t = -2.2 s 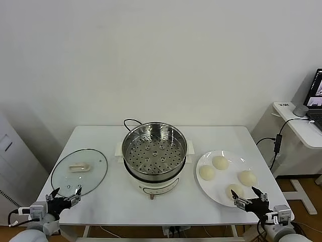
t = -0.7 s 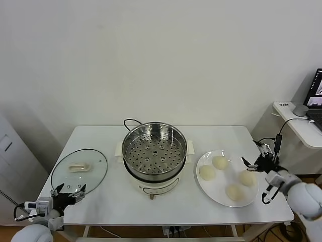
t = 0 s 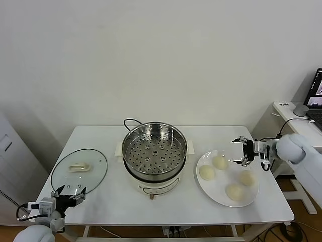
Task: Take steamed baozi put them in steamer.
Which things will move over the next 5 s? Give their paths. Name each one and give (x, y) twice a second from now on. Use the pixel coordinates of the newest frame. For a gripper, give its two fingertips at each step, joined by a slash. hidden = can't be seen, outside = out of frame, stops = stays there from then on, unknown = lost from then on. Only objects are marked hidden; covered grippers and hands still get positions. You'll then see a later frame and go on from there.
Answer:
white baozi: (220, 162) (220, 162) (220, 162) (215, 149) (209, 135) (198, 122) (171, 118) (163, 129) (161, 138) (158, 141) (157, 141)
robot's right gripper: (232, 144)/(234, 162) (221, 149)/(226, 165) (219, 153)/(225, 169) (218, 158)/(222, 167) (216, 140)/(219, 149) (187, 113)/(194, 121) (162, 120)/(172, 125) (159, 132)/(169, 135) (156, 140)/(166, 142) (149, 138)/(165, 142) (156, 127)/(173, 133)

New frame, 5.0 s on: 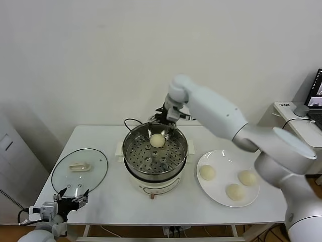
white baozi: (207, 172) (207, 172) (207, 172) (207, 172) (207, 172) (208, 166) (209, 156) (211, 146) (187, 132) (157, 136) (148, 142)
robot's right gripper: (156, 127)/(173, 133) (188, 119)/(203, 130) (206, 133)/(215, 149) (207, 151)/(214, 167) (208, 161)/(213, 177) (207, 168)/(210, 179) (208, 167)/(211, 176) (211, 142)/(214, 152) (184, 126)/(185, 136) (156, 134)/(155, 143) (146, 143)/(145, 152)

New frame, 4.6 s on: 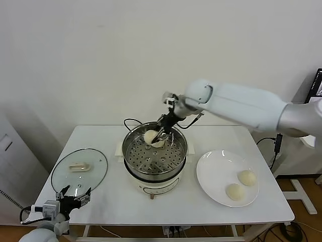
white baozi: (151, 137) (147, 143) (143, 148) (140, 152) stops
white baozi: (235, 192) (235, 192) (235, 192) (235, 192) (235, 192) (235, 192) (235, 192) (235, 192) (235, 188) (231, 166) (199, 131)
robot's right gripper: (153, 136)/(152, 145) (145, 144)/(144, 154) (145, 144)/(143, 158) (165, 129)/(165, 146) (213, 138)/(217, 155) (231, 161)/(238, 179) (233, 175)/(241, 193) (232, 183)/(240, 200) (234, 187)/(238, 197) (226, 157)/(230, 166) (193, 127)/(200, 136)

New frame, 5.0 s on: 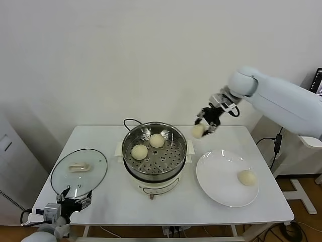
white baozi: (199, 131) (167, 136) (156, 153) (152, 164) (152, 165) stops
robot's right gripper: (193, 127)/(200, 136) (159, 136)/(170, 142) (149, 156)/(161, 157) (146, 168)/(158, 168) (143, 166)/(162, 166) (162, 131)/(181, 138) (213, 125)/(226, 139) (241, 145)/(251, 161) (245, 161)/(254, 177) (243, 169)/(252, 186) (246, 175)/(251, 184)

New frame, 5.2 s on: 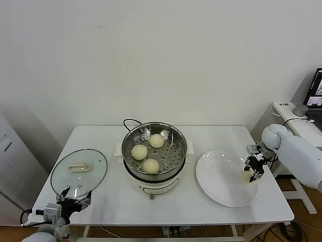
white baozi: (247, 176) (237, 156) (205, 133) (180, 135) (172, 143) (171, 151) stops
robot's left gripper: (69, 189)/(90, 191) (69, 189)/(90, 191) (70, 189)/(91, 191) (69, 188)/(90, 191) (69, 189)/(89, 191) (69, 189)/(89, 191) (69, 190)/(89, 192) (69, 188)/(90, 189) (71, 182)/(92, 183) (64, 174)/(85, 178) (58, 167)/(73, 178)
robot's right gripper: (247, 174)/(251, 182) (234, 153)/(238, 161) (204, 131)/(206, 139) (179, 133)/(180, 141) (174, 143)/(174, 151) (173, 148)/(173, 160) (173, 138)/(171, 154) (178, 112)/(171, 126) (205, 96)/(191, 106) (233, 118)/(215, 121) (243, 145)/(225, 145)

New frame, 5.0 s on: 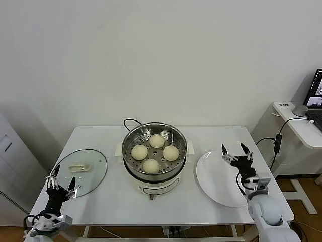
glass lid with cream handle: (79, 173) (79, 173) (79, 173) (79, 173) (80, 173) (76, 167) (72, 152) (86, 139) (110, 138) (132, 141) (144, 144)
robot's left gripper: (58, 167)/(73, 178) (70, 168)/(75, 179) (74, 162)/(77, 173) (74, 155)/(77, 166) (77, 153)/(80, 162) (76, 154)/(77, 157) (70, 139)/(71, 140) (83, 122)/(84, 123) (108, 121)/(109, 122) (132, 124)/(132, 125) (145, 127)/(145, 128)
robot's right gripper: (243, 145)/(225, 145) (242, 159)/(224, 158) (240, 164)/(223, 163) (239, 165)/(221, 165) (241, 166)/(224, 166) (241, 165)/(223, 165) (242, 163)/(225, 163) (243, 161)/(226, 161) stops

